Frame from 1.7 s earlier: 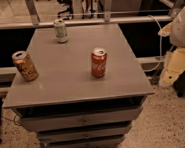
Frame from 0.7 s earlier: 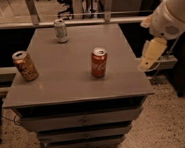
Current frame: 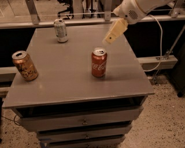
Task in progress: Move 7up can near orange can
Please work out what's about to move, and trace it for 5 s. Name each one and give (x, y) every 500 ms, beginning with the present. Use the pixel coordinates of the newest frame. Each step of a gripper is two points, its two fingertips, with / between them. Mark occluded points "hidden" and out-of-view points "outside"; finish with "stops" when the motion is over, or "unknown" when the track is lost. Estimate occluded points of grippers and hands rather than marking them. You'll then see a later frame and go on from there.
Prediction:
robot gripper with yellow fingers: (105, 43)/(114, 12) (101, 41)/(112, 10) (97, 40)/(111, 9) (91, 35)/(106, 8) (79, 31)/(96, 9) (70, 29)/(86, 11) (63, 31)/(79, 14) (57, 32)/(72, 16) (54, 32)/(67, 17) (54, 31)/(63, 19) (55, 29)/(60, 22)

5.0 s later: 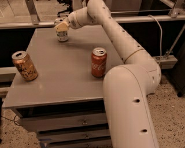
silver 7up can: (61, 30) (59, 30) (57, 31) (54, 34) (51, 42) (49, 47) (47, 51) (43, 53) (42, 54) (42, 56) (42, 56)
robot gripper with yellow fingers: (55, 29)/(60, 22) (53, 29)/(58, 23) (51, 30)/(55, 23) (48, 33)/(53, 26) (45, 41)/(49, 33) (43, 47)/(47, 38) (41, 51)/(45, 41) (38, 53)/(42, 43) (36, 54)/(40, 43) (37, 57)/(43, 40) (42, 61)/(48, 34)

